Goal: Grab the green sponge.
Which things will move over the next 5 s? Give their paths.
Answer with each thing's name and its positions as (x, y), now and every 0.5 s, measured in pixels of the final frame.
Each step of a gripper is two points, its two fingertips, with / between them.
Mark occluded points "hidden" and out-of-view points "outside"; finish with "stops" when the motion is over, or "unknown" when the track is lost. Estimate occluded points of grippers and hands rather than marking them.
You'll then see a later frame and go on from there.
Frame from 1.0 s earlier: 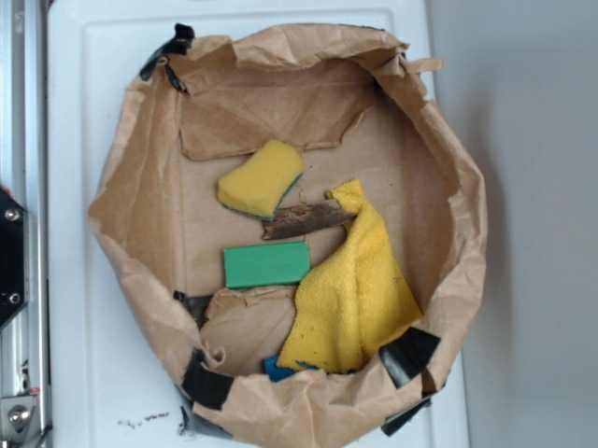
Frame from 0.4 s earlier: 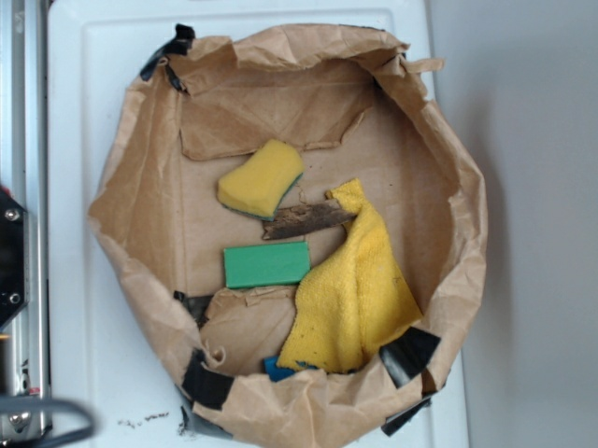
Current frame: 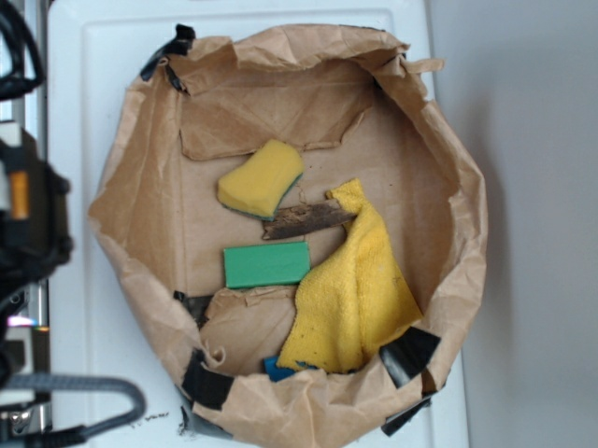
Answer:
robot's right gripper: (21, 233)/(22, 392) (28, 235)/(29, 394) (241, 192)/(268, 303) (175, 184)/(199, 273) (157, 181)/(180, 269) (157, 181)/(180, 269) (225, 173)/(260, 262) (281, 173)/(315, 254) (293, 187)/(318, 253) (290, 230)/(305, 264) (273, 223)/(292, 260)

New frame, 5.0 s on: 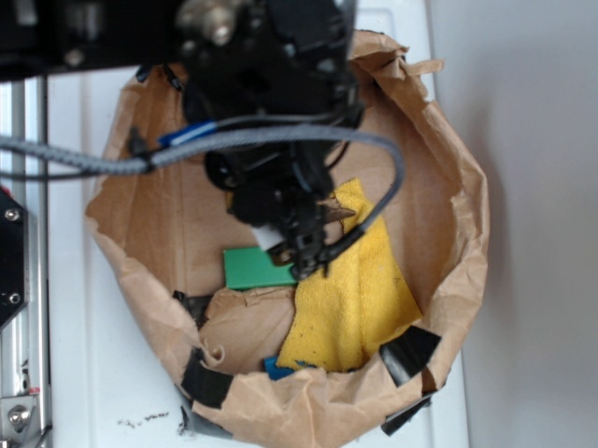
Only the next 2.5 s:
yellow and green sponge: (268, 187) (268, 187) (268, 187) (269, 186) (274, 185) (232, 194)
brown piece of wood: (306, 217) (306, 217) (306, 217) (308, 215) (320, 209) (282, 231)
robot's right gripper: (273, 223)/(292, 260) (251, 174)/(289, 258) (247, 173)/(273, 256) (235, 177)/(249, 253) (274, 195)/(287, 246) (239, 227)/(248, 269)

